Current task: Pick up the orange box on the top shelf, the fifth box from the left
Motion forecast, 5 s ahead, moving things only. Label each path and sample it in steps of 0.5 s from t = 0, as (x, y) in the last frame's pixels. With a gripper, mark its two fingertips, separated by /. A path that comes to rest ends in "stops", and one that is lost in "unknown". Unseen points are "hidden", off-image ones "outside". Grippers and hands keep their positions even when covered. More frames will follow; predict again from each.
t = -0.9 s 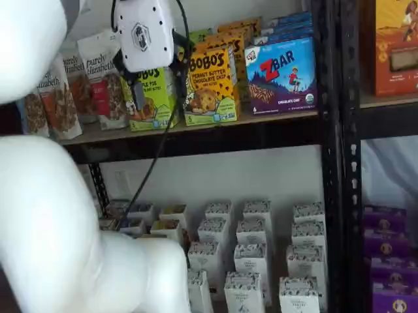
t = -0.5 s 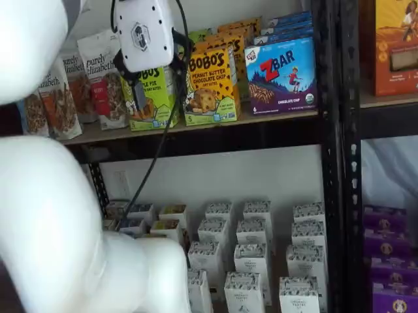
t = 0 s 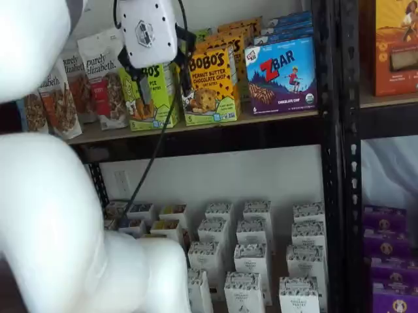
gripper: (150, 99)/(188, 92) (154, 84)/(190, 79) (159, 76)/(193, 71) (163, 70)/(196, 65) (165, 66)/(199, 60) (168, 64)/(202, 57) (167, 64)/(201, 56) (165, 65)/(198, 57) (167, 67)/(199, 59) (169, 63)/(201, 57) (171, 64)/(203, 57)

